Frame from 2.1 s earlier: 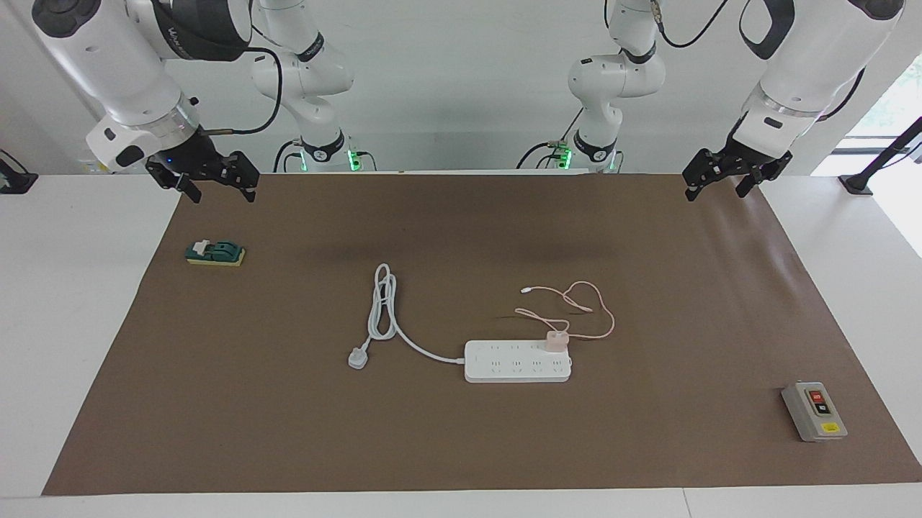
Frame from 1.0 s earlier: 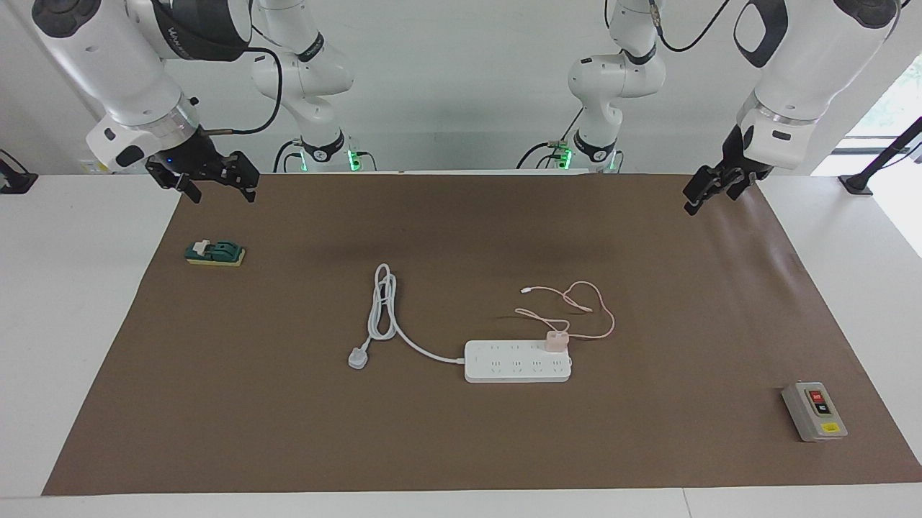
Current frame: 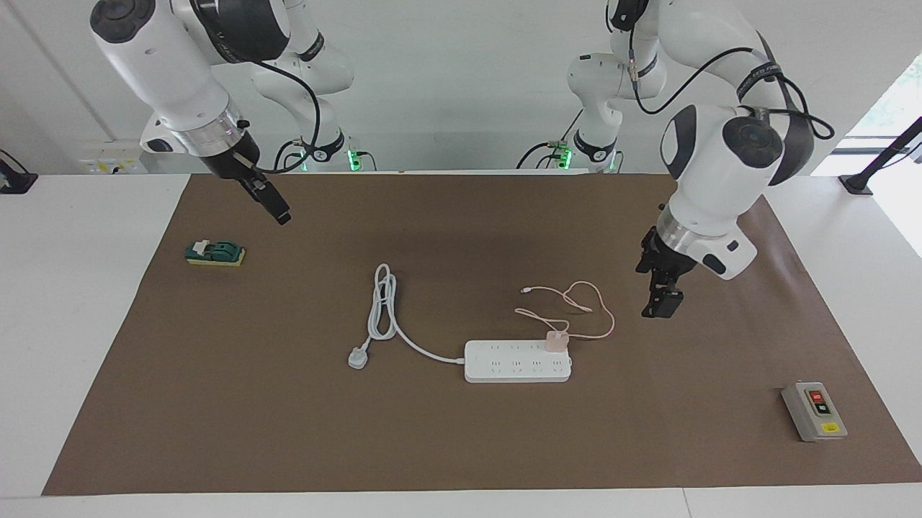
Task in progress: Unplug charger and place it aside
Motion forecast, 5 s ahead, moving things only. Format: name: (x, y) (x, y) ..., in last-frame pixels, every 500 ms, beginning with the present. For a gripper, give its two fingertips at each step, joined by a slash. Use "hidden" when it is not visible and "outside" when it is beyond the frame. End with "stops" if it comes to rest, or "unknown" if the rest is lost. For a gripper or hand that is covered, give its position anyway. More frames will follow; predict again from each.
robot's left gripper: (640, 319)/(632, 278) (624, 325)/(615, 284) (594, 335)/(587, 295) (572, 352)/(567, 311) (565, 358)/(560, 318) (565, 363)/(559, 324) (564, 362)/(559, 323) (564, 362)/(559, 323) (563, 359)/(558, 326) (560, 350)/(558, 337) (560, 350)/(558, 337)
robot's right gripper: (266, 194)/(291, 223) (331, 232)/(339, 268) (391, 259)/(390, 296) (422, 285)/(418, 323) (444, 304)/(444, 342) (457, 314)/(459, 351) (465, 329)/(469, 368) (460, 334)/(467, 371) (464, 333)/(472, 370) (466, 336)/(473, 373) (467, 342)/(475, 378)

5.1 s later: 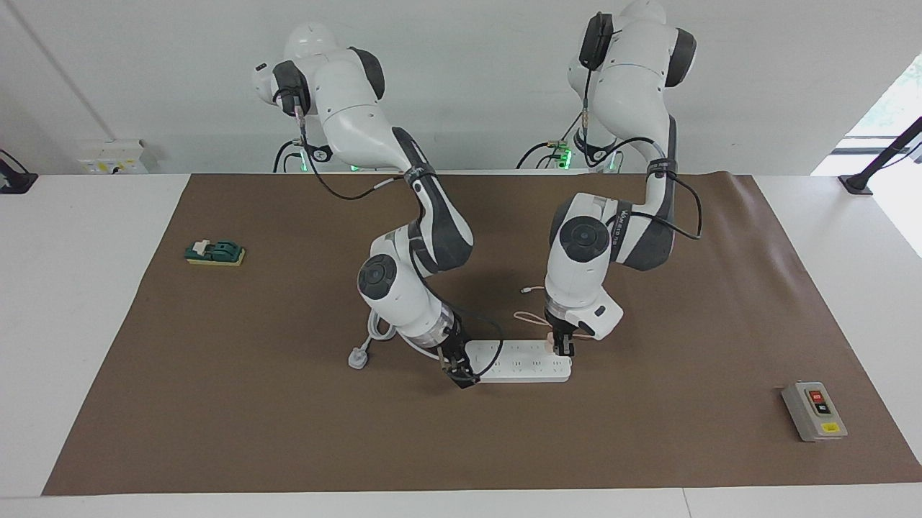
pink charger with cable: (556, 341) (556, 341) (556, 341) (556, 340) (556, 340) (570, 306) (579, 296) (608, 281) (652, 274) (658, 289) (661, 295)
robot's left gripper: (560, 350)/(558, 337) (560, 350)/(558, 337) (560, 350)/(558, 337) (560, 350)/(558, 337) (560, 349)/(559, 336) (574, 314)/(574, 300) (580, 298)/(587, 286) (590, 280)/(602, 272) (647, 272)/(661, 267) (657, 286)/(687, 279) (686, 278)/(726, 270)
robot's right gripper: (467, 344)/(475, 381) (467, 345)/(474, 381) (467, 345)/(473, 378) (467, 345)/(473, 378) (467, 345)/(473, 378) (467, 345)/(473, 378) (467, 346)/(473, 378) (467, 345)/(474, 382) (455, 331)/(461, 370) (395, 293)/(413, 328) (297, 272)/(337, 291)

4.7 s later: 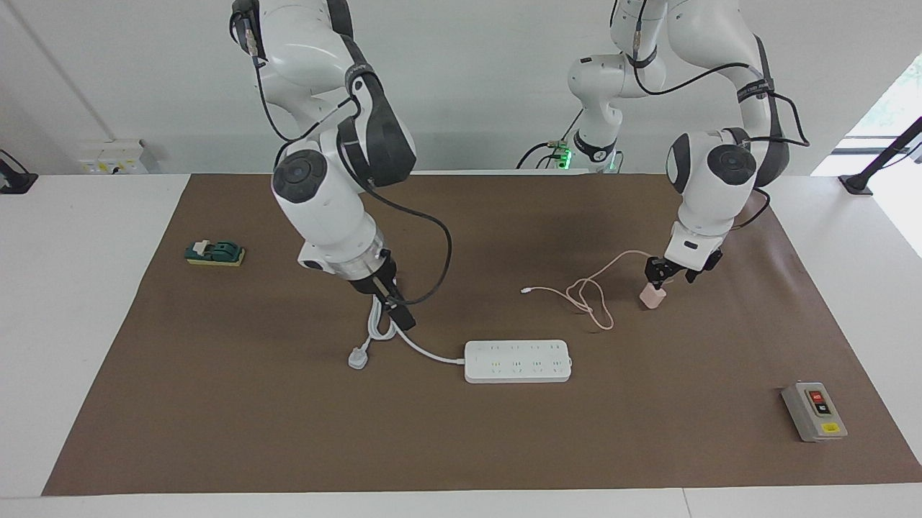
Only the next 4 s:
robot's left gripper: (666, 286)/(699, 279) (703, 267)/(744, 258) (769, 202)/(812, 187) (756, 185)/(801, 173) (701, 182)/(743, 173) (685, 181)/(732, 177) (673, 182)/(720, 181) stops
robot's right gripper: (364, 286)/(389, 317) (272, 265)/(316, 280) (230, 218)/(281, 228) (225, 195)/(276, 204) (204, 194)/(258, 194) (191, 187)/(246, 187) stops

